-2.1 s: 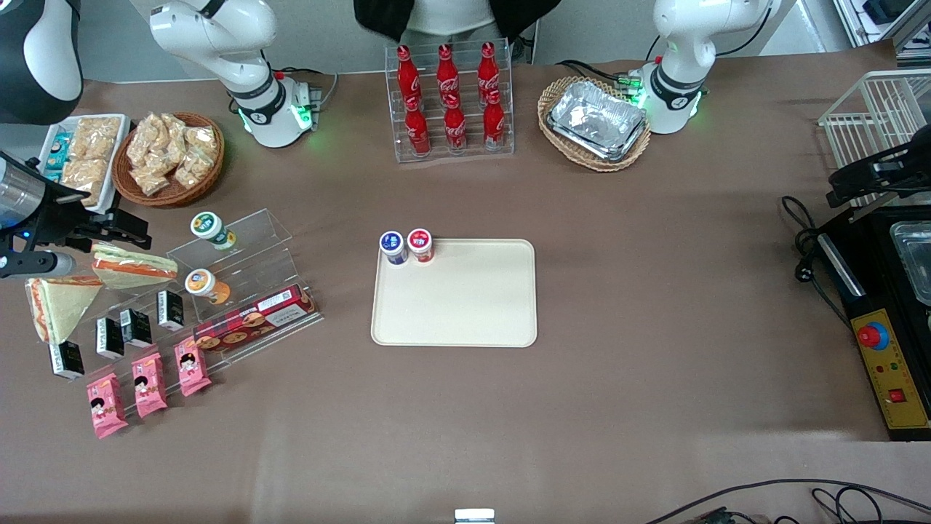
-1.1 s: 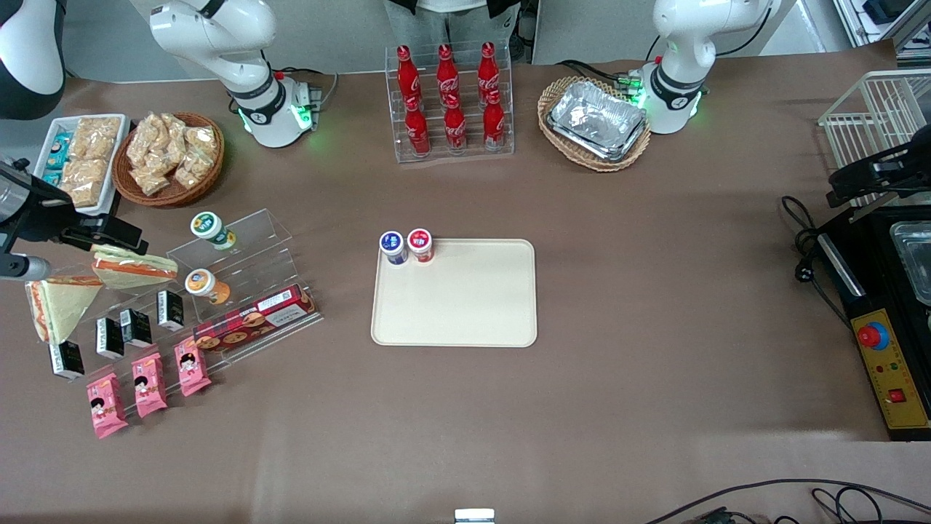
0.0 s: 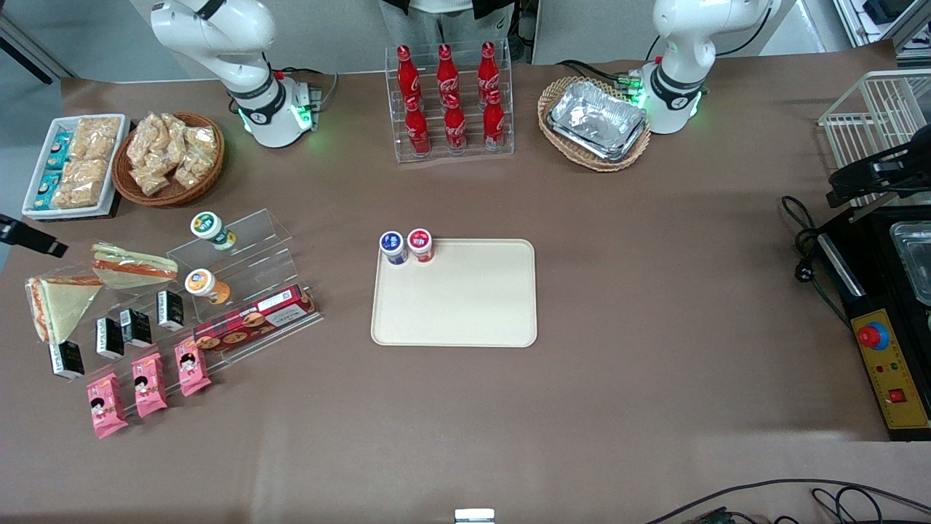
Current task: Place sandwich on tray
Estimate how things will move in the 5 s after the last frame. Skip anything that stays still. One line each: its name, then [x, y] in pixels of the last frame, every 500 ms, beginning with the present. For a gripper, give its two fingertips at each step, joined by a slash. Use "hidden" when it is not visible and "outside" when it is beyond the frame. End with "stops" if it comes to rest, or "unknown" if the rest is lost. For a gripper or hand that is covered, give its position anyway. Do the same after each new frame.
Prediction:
gripper: [21, 235]/[66, 252] outside/[26, 262] outside/[20, 271] [6, 285]/[50, 291] [23, 287]/[62, 294] [32, 285]/[68, 294] [35, 290]/[71, 299] [37, 292]/[73, 301] [45, 295]/[76, 303] [56, 299]/[71, 302] [39, 292]/[48, 294]

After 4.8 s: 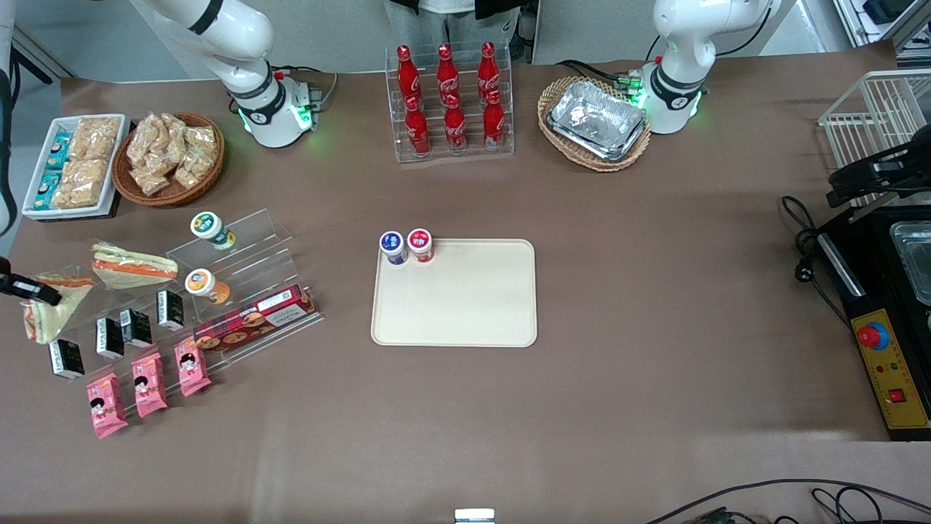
wrapped triangular sandwich: [55, 303] [40, 281] [58, 264] [152, 256] [263, 256] [354, 278] [411, 300] [429, 310] [432, 313] stops
gripper: [51, 298]/[61, 301] [13, 276]/[22, 278] [47, 258]/[55, 261] [146, 253]/[153, 259] [261, 249]/[268, 256] [356, 272]/[362, 279] [414, 296]/[418, 303] [432, 304]/[435, 311] [438, 309]/[440, 316] [439, 313]/[441, 320] [435, 311]/[439, 329]

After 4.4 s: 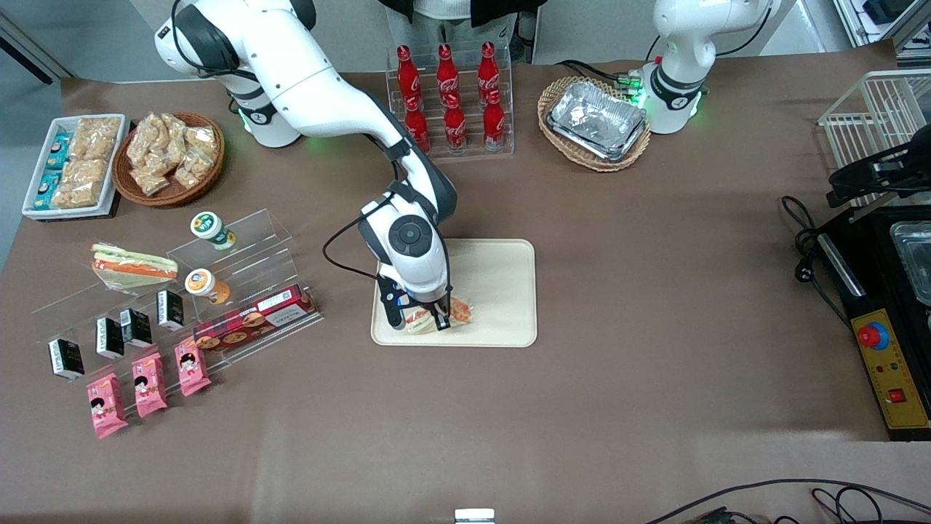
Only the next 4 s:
gripper: [439, 312]/[442, 319] [436, 313]/[440, 326] [432, 306]/[438, 335] [433, 305]/[440, 340] [427, 296]/[436, 332] [398, 277]/[414, 315] [313, 272]/[347, 303] [198, 285]/[247, 294] [91, 294]/[146, 283]

